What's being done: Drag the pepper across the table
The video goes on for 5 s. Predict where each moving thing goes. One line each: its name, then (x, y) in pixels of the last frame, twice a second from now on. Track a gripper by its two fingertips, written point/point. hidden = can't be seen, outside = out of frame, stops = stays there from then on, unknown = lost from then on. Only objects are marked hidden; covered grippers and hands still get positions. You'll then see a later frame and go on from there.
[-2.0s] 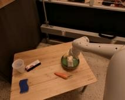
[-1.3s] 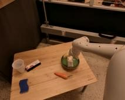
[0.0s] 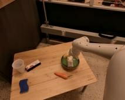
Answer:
orange pepper: (62, 76) (62, 76) (62, 76) (62, 76) (62, 76) (62, 76) (62, 76) (62, 76) (61, 76) (60, 76) (59, 76)
robot's right gripper: (64, 56)/(76, 57) (63, 57)/(75, 56) (62, 63)/(72, 57) (62, 65)/(72, 58) (59, 74)/(68, 64) (58, 79)/(65, 69) (59, 81)/(66, 71) (58, 82)/(66, 72) (61, 79)/(65, 74) (63, 77)/(63, 76) (62, 76)/(63, 76)

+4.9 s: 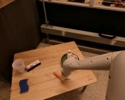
orange pepper: (60, 76) (57, 75) (55, 74) (53, 72) (52, 71) (52, 69) (52, 67) (52, 66) (51, 64) (51, 63) (51, 63)
robot's right gripper: (62, 76)/(63, 76) (59, 75)/(60, 74) (57, 74)/(58, 73) (55, 72)/(56, 71) (55, 71)/(55, 70) (54, 69)/(55, 68) (54, 69)/(55, 68) (54, 65)/(55, 65) (53, 64)/(54, 63) (53, 63)/(54, 62) (53, 62)/(53, 62)

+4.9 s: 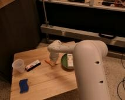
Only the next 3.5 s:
orange pepper: (51, 63) (50, 63) (51, 61) (51, 59) (51, 59) (51, 59) (50, 58) (49, 57)
robot's right gripper: (53, 63)/(53, 62) (53, 62)/(53, 62) (53, 59)/(54, 59) (53, 58)/(54, 58) (53, 58)/(54, 57) (53, 58)/(53, 57) (52, 58)/(53, 57) (52, 57)/(52, 56)

